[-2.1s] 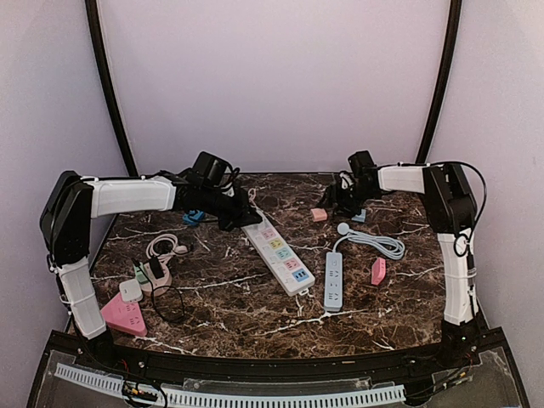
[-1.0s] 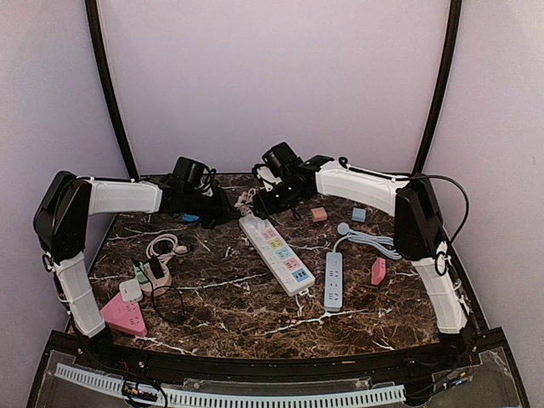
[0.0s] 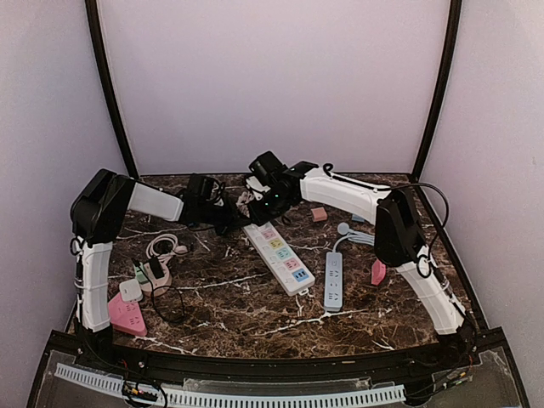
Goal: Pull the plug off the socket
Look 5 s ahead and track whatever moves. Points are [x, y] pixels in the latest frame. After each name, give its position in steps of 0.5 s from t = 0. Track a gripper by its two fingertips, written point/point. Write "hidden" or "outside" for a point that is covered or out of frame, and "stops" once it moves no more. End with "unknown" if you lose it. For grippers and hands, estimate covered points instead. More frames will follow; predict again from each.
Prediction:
white charger plug with coiled cable: [258, 219] [258, 219] [258, 219] [258, 214] [264, 196] [277, 192] [291, 196] [304, 202] [309, 206] [310, 207] hidden
robot's left gripper: [250, 222]/[250, 222] [250, 222]/[250, 222] [249, 223]/[249, 223] [250, 222]/[250, 222] [250, 222]/[250, 222] [252, 217]/[252, 217] [223, 197]/[223, 197] [209, 208]/[209, 208] [198, 211]/[198, 210] [160, 226]/[169, 219] [129, 257]/[146, 245]
robot's right gripper: [252, 221]/[263, 216] [255, 219]/[261, 215] [254, 219]/[260, 215] [256, 218]/[262, 214] [254, 184]/[262, 181] [289, 175]/[295, 175] [293, 191]/[298, 193] [305, 196]/[310, 198] [309, 200]/[325, 206] [300, 186]/[326, 188] [273, 209]/[301, 205]

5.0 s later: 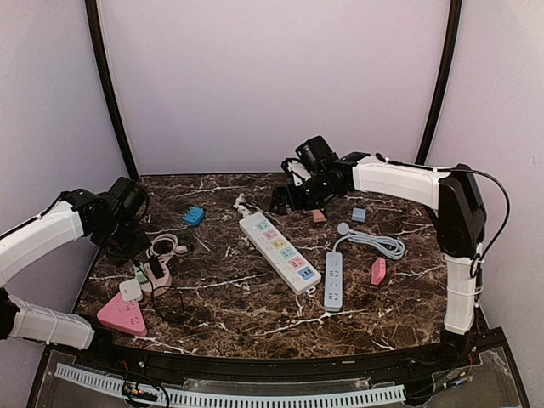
round pink socket: [155, 279] [155, 279] [158, 278] [181, 271] [222, 265] [225, 266] [226, 266] [225, 266] [220, 265] stops
green charger plug: [141, 274] [141, 274] [144, 273] [168, 267] [210, 258] [214, 258] [215, 258] [214, 258] [210, 256] stops
black adapter plug: [156, 268] [156, 268] [159, 266] [184, 259] [227, 253] [231, 254] [231, 254] [231, 254] [227, 254] stops
robot's left gripper: [128, 259]/[145, 247] [127, 265]/[143, 254] [135, 272]/[147, 265] [165, 265]/[175, 261] [210, 254]/[219, 252] [211, 254]/[222, 253] [211, 252]/[223, 251] [211, 254]/[220, 253] [207, 251]/[216, 251] [205, 250]/[214, 250] [208, 255]/[217, 256]
robot's right gripper: [272, 209]/[300, 205] [270, 211]/[299, 206] [271, 213]/[299, 209] [269, 215]/[298, 210] [256, 238]/[283, 234] [235, 243]/[251, 244] [232, 249]/[244, 251] [229, 252]/[237, 253] [230, 250]/[234, 251] [227, 250]/[231, 250] [223, 251]/[231, 251]

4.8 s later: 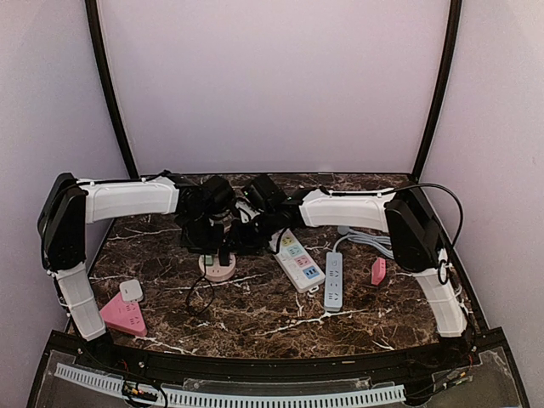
green charger plug: [208, 258] [210, 260] [211, 261] [210, 261] [209, 260] [208, 259] [209, 258] [212, 258] [216, 259] [216, 259] [204, 248]
robot's right gripper: [224, 251]/[230, 251] [223, 251]/[230, 251] [222, 249]/[228, 250] [223, 251]/[230, 252] [224, 251]/[231, 252] [224, 252]/[231, 252] [224, 251]/[231, 252] [225, 252]/[236, 253] [232, 255]/[239, 256] [235, 256]/[238, 256] [236, 256]/[239, 256]

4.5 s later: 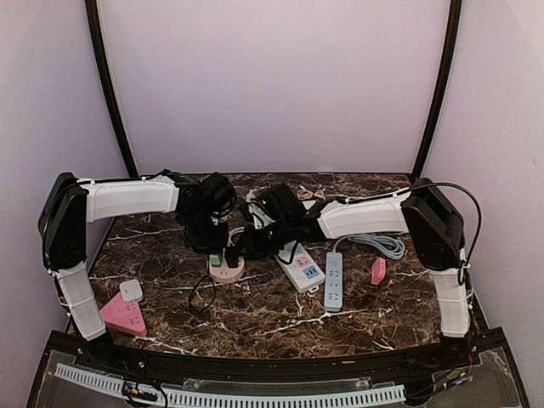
green charger plug: [216, 259] [204, 247] [191, 235] [171, 221] [151, 219] [143, 219] [147, 220] [150, 221] [150, 221] hidden [150, 221]
robot's left gripper: [213, 253]/[222, 253] [209, 247]/[218, 247] [214, 236]/[223, 236] [158, 210]/[167, 209] [136, 208]/[144, 207] [138, 215]/[147, 214] [139, 214]/[157, 211] [146, 207]/[169, 199] [185, 233]/[208, 226] [204, 248]/[225, 241] [218, 248]/[237, 247]
robot's right gripper: [235, 256]/[238, 256] [236, 256]/[238, 256] [233, 255]/[236, 255] [232, 256]/[245, 256] [232, 245]/[251, 243] [237, 241]/[258, 238] [242, 245]/[264, 241] [244, 245]/[268, 241] [248, 247]/[271, 243] [242, 248]/[263, 244] [243, 253]/[258, 254]

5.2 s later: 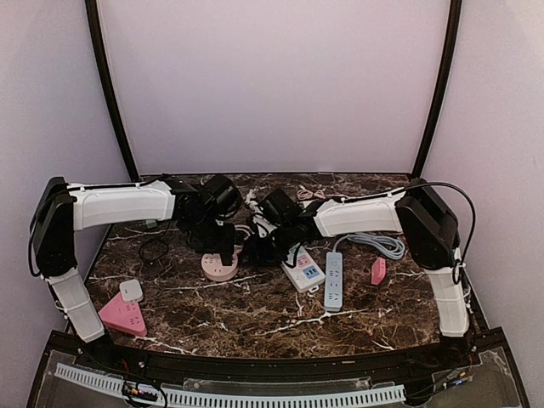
round pink socket: [220, 264] [220, 264] [220, 264] [218, 263] [215, 262] [219, 256] [225, 259] [230, 260] stops
black adapter plug: [226, 255] [226, 255] [226, 255] [224, 254] [222, 253] [223, 246] [226, 248] [229, 249] [232, 248] [228, 240] [219, 226]
robot's left gripper: [215, 251]/[233, 251] [218, 253]/[232, 254] [222, 254]/[231, 255] [221, 253]/[230, 254] [219, 252]/[228, 253] [220, 244]/[229, 243] [222, 249]/[229, 246] [226, 249]/[234, 246] [229, 249]/[236, 245] [229, 244]/[236, 240] [212, 225]/[219, 221]
robot's right gripper: [239, 264]/[253, 265] [235, 264]/[247, 266] [234, 262]/[243, 265] [233, 260]/[237, 261] [231, 260]/[236, 261] [239, 258]/[251, 263] [240, 253]/[252, 261] [239, 250]/[251, 258] [243, 253]/[251, 258] [248, 253]/[252, 256] [241, 257]/[246, 260]

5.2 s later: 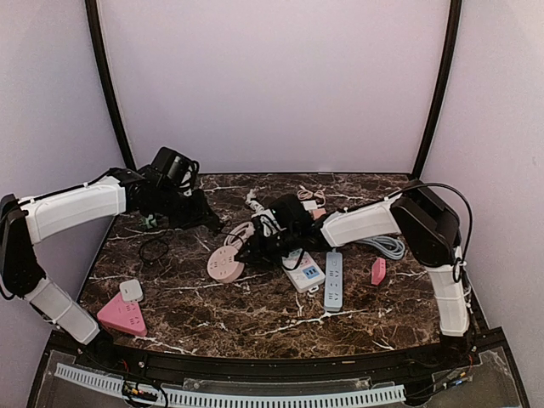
round pink socket: [226, 264] [223, 264] [219, 259] stops
black adapter plug: [213, 223] [216, 204] [229, 192] [227, 186] [210, 176] [172, 174] [183, 188] [204, 195] [206, 200] stops
robot's left gripper: [207, 221]/[215, 217] [208, 202]/[216, 199] [219, 190]/[226, 187] [223, 200]/[230, 198] [207, 173]/[214, 171] [170, 171]/[178, 170] [179, 186]/[186, 185] [200, 195]/[208, 195] [201, 194]/[216, 194] [195, 198]/[217, 196] [148, 223]/[175, 212]
robot's right gripper: [236, 260]/[243, 264] [231, 260]/[254, 269] [238, 240]/[264, 246] [260, 238]/[289, 241] [267, 234]/[297, 235] [275, 241]/[306, 240] [275, 244]/[305, 242] [275, 245]/[305, 244] [275, 245]/[305, 244] [278, 246]/[308, 245] [287, 252]/[319, 249]

